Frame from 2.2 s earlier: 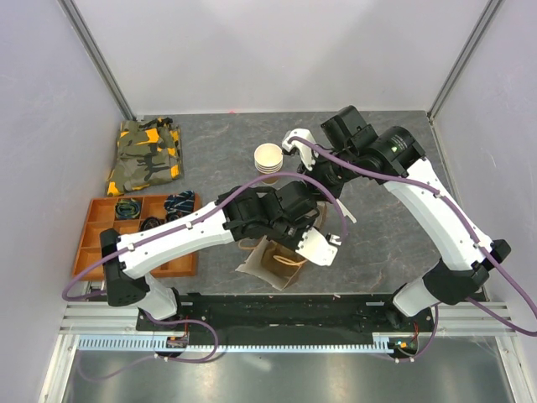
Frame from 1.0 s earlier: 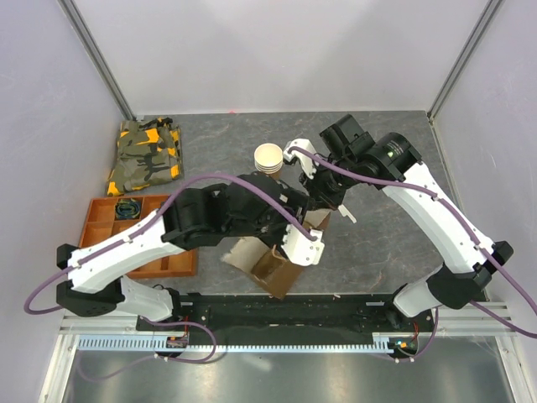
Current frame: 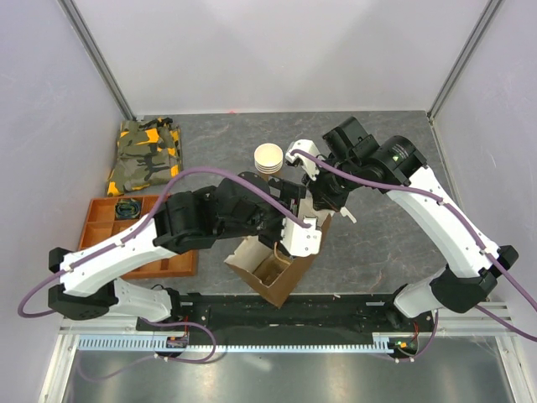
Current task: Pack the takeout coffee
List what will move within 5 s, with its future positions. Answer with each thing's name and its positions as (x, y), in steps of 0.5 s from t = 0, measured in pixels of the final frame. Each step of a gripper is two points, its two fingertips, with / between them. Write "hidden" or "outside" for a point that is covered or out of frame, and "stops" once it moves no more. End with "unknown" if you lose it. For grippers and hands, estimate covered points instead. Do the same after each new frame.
brown paper bag: (280, 253) (289, 250) (294, 248) (293, 248) (290, 247) (289, 246) (288, 244) (297, 241) (319, 237) stops
cardboard cup carrier: (281, 254) (290, 256) (293, 254) (293, 252) (294, 249) (291, 249) (292, 249) (298, 241) (310, 226) stops
robot's left gripper: (301, 189)/(296, 226) (311, 197)/(300, 229) (322, 198)/(305, 218) (324, 191)/(304, 205) (322, 188)/(303, 200) (303, 176)/(294, 193) (278, 150)/(279, 178) (215, 109)/(242, 147) (216, 164)/(238, 186) (228, 202)/(242, 224) (236, 204)/(247, 227)

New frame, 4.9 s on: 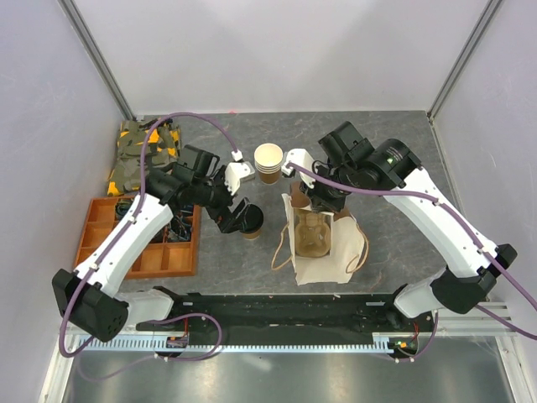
brown paper bag: (321, 237) (321, 237) (320, 237) (320, 237) (320, 237) (320, 237) (320, 237) (320, 237) (318, 238) (314, 238) (308, 242)
coffee cup with black lid: (249, 222) (249, 222) (249, 222) (249, 221) (250, 220) (248, 220) (248, 219) (243, 222) (237, 220) (235, 199) (233, 180)
robot's left gripper: (233, 204)/(246, 227) (242, 203)/(251, 229) (247, 199)/(255, 224) (247, 204)/(254, 228) (247, 204)/(253, 224) (245, 204)/(251, 226) (246, 204)/(251, 226) (240, 206)/(246, 227) (231, 202)/(240, 224) (224, 181)/(237, 204) (223, 164)/(237, 188)

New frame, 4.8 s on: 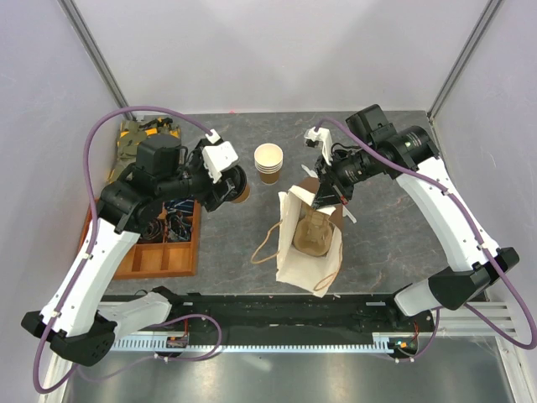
brown paper bag: (310, 238) (304, 246) (297, 253) (298, 252) (297, 250) (292, 249) (290, 250) (290, 251) (290, 252) (287, 254) (280, 253)
cardboard cup carrier: (314, 228) (306, 237) (298, 246) (296, 247) (295, 248) (298, 248) (296, 249) (296, 249) hidden hidden hidden
coffee cup with black lid: (233, 185) (232, 173) (230, 161) (250, 189) (272, 216) (287, 238) (296, 238) (301, 238) (302, 239) (301, 240) (296, 240)
robot's left gripper: (223, 167)/(236, 191) (224, 163)/(238, 187) (218, 146)/(234, 172) (239, 152)/(247, 186) (269, 203)/(264, 238) (289, 229)/(281, 258) (301, 226)/(294, 252) (305, 231)/(297, 254) (308, 227)/(301, 252) (304, 229)/(295, 254) (301, 232)/(292, 256)
robot's right gripper: (313, 206)/(313, 206) (312, 208)/(312, 208) (311, 215)/(311, 215) (309, 213)/(309, 213) (302, 211)/(302, 211) (302, 212)/(302, 212) (302, 215)/(302, 215) (300, 217)/(300, 217) (299, 218)/(299, 218) (297, 220)/(297, 220) (296, 224)/(296, 224)

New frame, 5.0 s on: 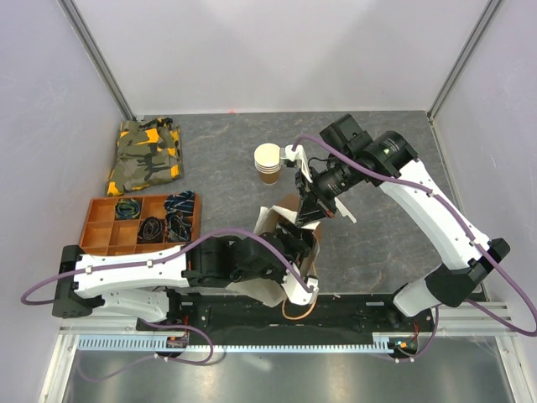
brown paper bag: (280, 253) (281, 253) (279, 252) (280, 250) (278, 246) (278, 242) (285, 244) (290, 252) (291, 243) (286, 237) (288, 240)
cardboard cup carrier: hidden hidden hidden hidden hidden hidden (288, 242) (289, 246) hidden (285, 231) hidden
coffee cup with black lid: (297, 241) (290, 235) (288, 233) (291, 233) (292, 233) (294, 232) (297, 239) (301, 244) (306, 241) (304, 228) (306, 229)
robot's left gripper: (301, 232)/(292, 256) (290, 225)/(286, 252) (286, 216)/(290, 243) (291, 216)/(302, 240) (290, 217)/(303, 240) (288, 219)/(301, 244) (291, 229)/(301, 255) (296, 233)/(305, 258) (301, 233)/(309, 256) (299, 219)/(310, 243) (298, 219)/(308, 242)
robot's right gripper: (296, 224)/(296, 224) (296, 224)/(296, 224) (296, 224)/(296, 224) (300, 227)/(300, 227) (312, 239)/(312, 239) (314, 223)/(314, 223) (316, 229)/(316, 229) (327, 237)/(327, 237) (328, 243)/(328, 243) (324, 230)/(324, 230) (327, 240)/(327, 240)

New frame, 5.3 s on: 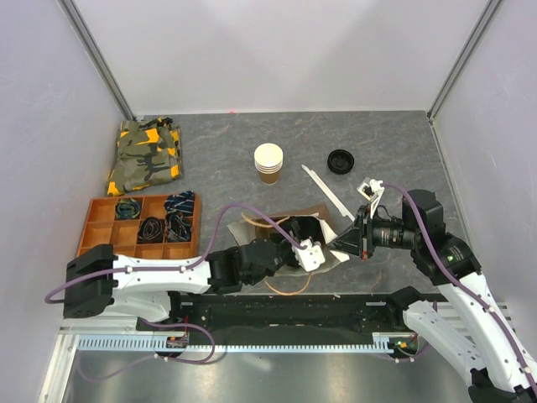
brown paper bag: (289, 242) (294, 243) (303, 236) (312, 229) (320, 220) (323, 214) (325, 211) stops
coffee cup with black lid: (307, 232) (312, 229) (320, 228) (328, 227) hidden hidden hidden hidden hidden hidden hidden
robot's left gripper: (301, 216)/(311, 239) (309, 215)/(318, 238) (312, 217)/(320, 240) (320, 216)/(326, 239) (330, 214)/(333, 238) (335, 212)/(336, 236) (342, 209)/(342, 232) (346, 208)/(345, 231) (345, 208)/(344, 230) (341, 207)/(341, 230) (338, 205)/(338, 234)
robot's right gripper: (328, 245)/(328, 245) (329, 247)/(329, 247) (332, 247)/(332, 247) (336, 244)/(337, 244) (350, 232)/(377, 224) (364, 223)/(394, 215) (358, 215)/(387, 205) (348, 216)/(374, 202) (350, 210)/(376, 196) stops

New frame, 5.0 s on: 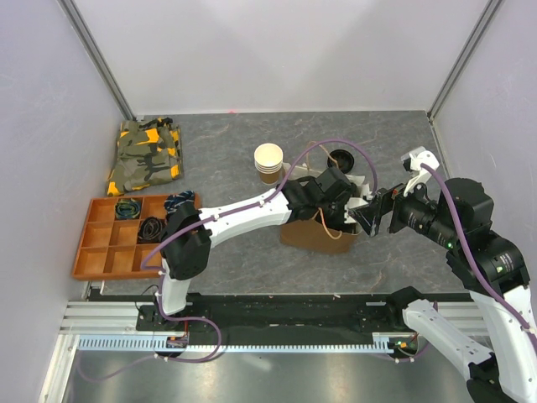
robot's left gripper: (338, 205)/(337, 234) (337, 205)/(337, 234) (337, 203)/(337, 230) (338, 198)/(338, 227) (336, 197)/(336, 227) (335, 193)/(335, 223) (332, 186)/(334, 212) (331, 192)/(332, 197) (334, 176)/(334, 176) (322, 145)/(323, 145) (273, 142)/(276, 144)
robot's right gripper: (350, 209)/(376, 195) (350, 207)/(376, 193) (350, 208)/(376, 193) (350, 208)/(375, 194) (350, 208)/(375, 194) (350, 208)/(376, 193) (350, 203)/(375, 188) (349, 202)/(375, 187) (350, 208)/(376, 194) (354, 202)/(375, 195) (350, 196)/(368, 191)

